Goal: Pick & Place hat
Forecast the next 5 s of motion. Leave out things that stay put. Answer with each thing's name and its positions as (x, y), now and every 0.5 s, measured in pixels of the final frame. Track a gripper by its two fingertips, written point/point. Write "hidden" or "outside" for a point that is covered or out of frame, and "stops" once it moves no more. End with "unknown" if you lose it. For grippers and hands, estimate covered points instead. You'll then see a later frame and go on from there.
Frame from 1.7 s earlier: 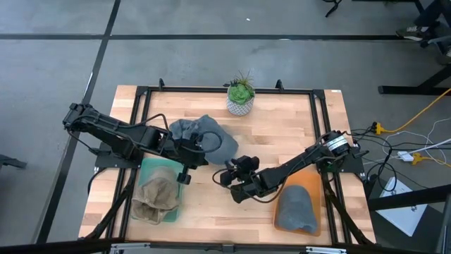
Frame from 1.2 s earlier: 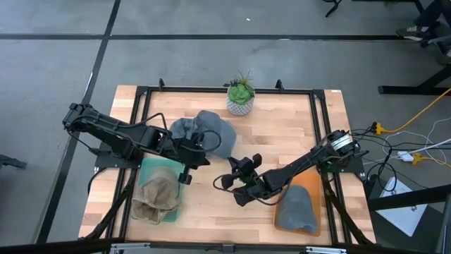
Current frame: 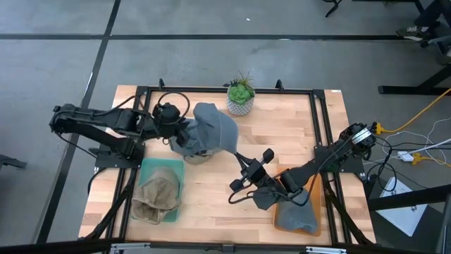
blue-gray baseball cap: (206, 130) (204, 130) (203, 131) (202, 131) (201, 132) (192, 143) (181, 157) (189, 144) (193, 143) (198, 143) (203, 144)
robot's left gripper: (186, 119)/(189, 123) (189, 123)/(196, 131) (189, 124)/(194, 132) (195, 127)/(197, 133) (192, 135)/(192, 135) (182, 146)/(182, 146) (175, 157)/(175, 157) (179, 139)/(179, 140) (189, 130)/(189, 131) (197, 127)/(197, 128) (202, 128)/(203, 128)
robot's right gripper: (236, 153)/(236, 153) (233, 153)/(234, 153) (232, 154)/(232, 153) (227, 154)/(227, 154) (227, 154)/(227, 154) (224, 152)/(224, 151) (220, 150)/(220, 150) (216, 154)/(218, 150) (205, 153)/(209, 142) (198, 151)/(203, 141) (201, 143)/(207, 132)

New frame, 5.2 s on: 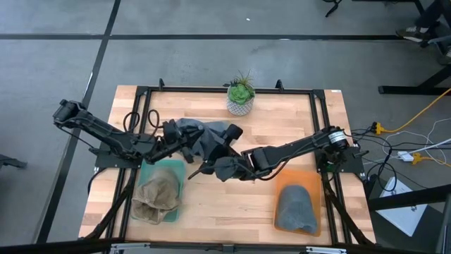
blue-gray baseball cap: (204, 144) (203, 144) (201, 143) (206, 153) (233, 175) (262, 187) (281, 198) (286, 203) (290, 203) stops
robot's left gripper: (203, 129)/(204, 130) (207, 131)/(207, 132) (207, 133)/(208, 134) (211, 148)/(211, 156) (205, 162)/(201, 170) (206, 163)/(202, 172) (206, 160)/(203, 169) (207, 159)/(204, 168) (212, 168)/(210, 174) stops
robot's right gripper: (202, 140)/(211, 127) (203, 135)/(210, 125) (208, 134)/(209, 133) (212, 147)/(212, 147) (232, 163)/(232, 163) (263, 175)/(264, 175) (281, 188)/(281, 187) (290, 200)/(290, 199) (287, 199)/(287, 199) (292, 196)/(292, 195) (284, 190)/(284, 189)

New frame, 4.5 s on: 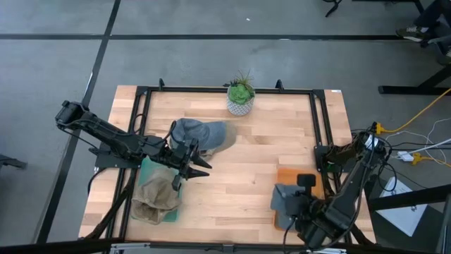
blue-gray baseball cap: (293, 202) (291, 200) (289, 199) (290, 200) (291, 202) (291, 202) (292, 202) (292, 202) (290, 200) (275, 193) (266, 187)
orange tray: (297, 200) (297, 200) (297, 200) (297, 200) (297, 200) (297, 200) (297, 200) (296, 200) (294, 198) (279, 190) (269, 185)
dark gray-blue cap: (297, 210) (297, 210) (297, 210) (297, 210) (297, 210) (297, 210) (297, 210) (297, 210) (295, 207) (281, 199) (272, 195)
robot's right gripper: (292, 196)/(292, 195) (284, 190)/(284, 189) (283, 188)/(283, 187) (296, 200)/(296, 197) (295, 218)/(299, 206) (263, 209)/(266, 199) (267, 182)/(267, 181) (284, 182)/(284, 182) (279, 179)/(279, 179) (252, 172)/(252, 172) (234, 156)/(234, 156)

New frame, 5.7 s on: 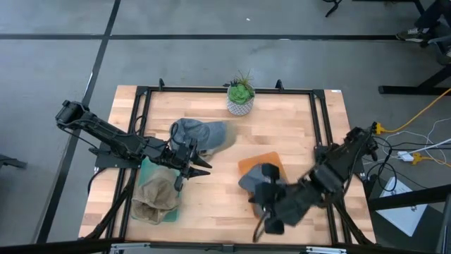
robot's left gripper: (212, 168)/(210, 173) (212, 168)/(211, 173) (212, 168)/(211, 173) (212, 168)/(210, 173) (212, 168)/(210, 173) (212, 169)/(210, 174) (212, 168)/(210, 174) (212, 166)/(211, 171) (213, 164)/(212, 169) (213, 161)/(212, 167) (213, 159)/(213, 164)
robot's right gripper: (248, 200)/(248, 199) (263, 191)/(264, 190) (260, 192)/(265, 181) (257, 193)/(260, 181) (255, 189)/(257, 179) (256, 186)/(257, 176) (265, 180)/(269, 170) (267, 183)/(272, 174) (268, 165)/(268, 164) (273, 169)/(273, 169) (274, 184)/(275, 183)

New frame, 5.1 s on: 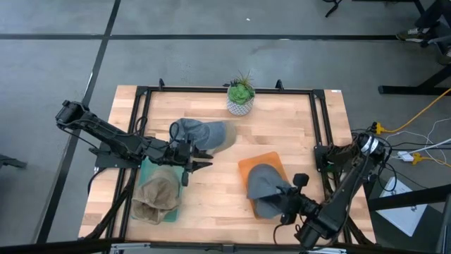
robot's left gripper: (213, 158)/(213, 164) (213, 153)/(213, 158) (213, 150)/(213, 155) (217, 147)/(217, 153) (210, 153)/(210, 158) (202, 157)/(201, 161) (197, 159)/(196, 162) (199, 151)/(198, 154) stops
robot's right gripper: (276, 188)/(276, 187) (278, 199)/(278, 197) (275, 211)/(278, 200) (248, 193)/(254, 180) (234, 178)/(241, 168) (221, 165)/(229, 156) (220, 155)/(226, 146) (215, 152)/(220, 143) (220, 140)/(226, 134) (216, 135)/(222, 130) (215, 135)/(222, 131)

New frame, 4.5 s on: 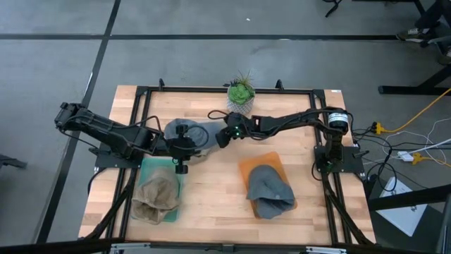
blue-gray baseball cap: (194, 136) (190, 136) (187, 135) (183, 134) (180, 131) (192, 129) (205, 121) (212, 116) stops
beige baseball cap: (204, 143) (200, 143) (196, 142) (193, 140) hidden (201, 138) (204, 136) (208, 134) stops
robot's left gripper: (199, 148)/(199, 152) (199, 148)/(199, 152) (199, 148)/(199, 152) (199, 148)/(199, 152) (199, 148)/(199, 152) (196, 142)/(197, 144) (194, 139)/(194, 141) (186, 126)/(192, 131) (188, 117)/(197, 122) (194, 112)/(202, 118) (198, 117)/(198, 117)
robot's right gripper: (216, 135)/(222, 130) (215, 135)/(222, 131) (209, 137)/(215, 134) (202, 137)/(206, 134) (195, 132)/(195, 132) (207, 133)/(207, 133) (223, 123)/(223, 123) (235, 122)/(235, 122) (232, 123)/(232, 123) stops

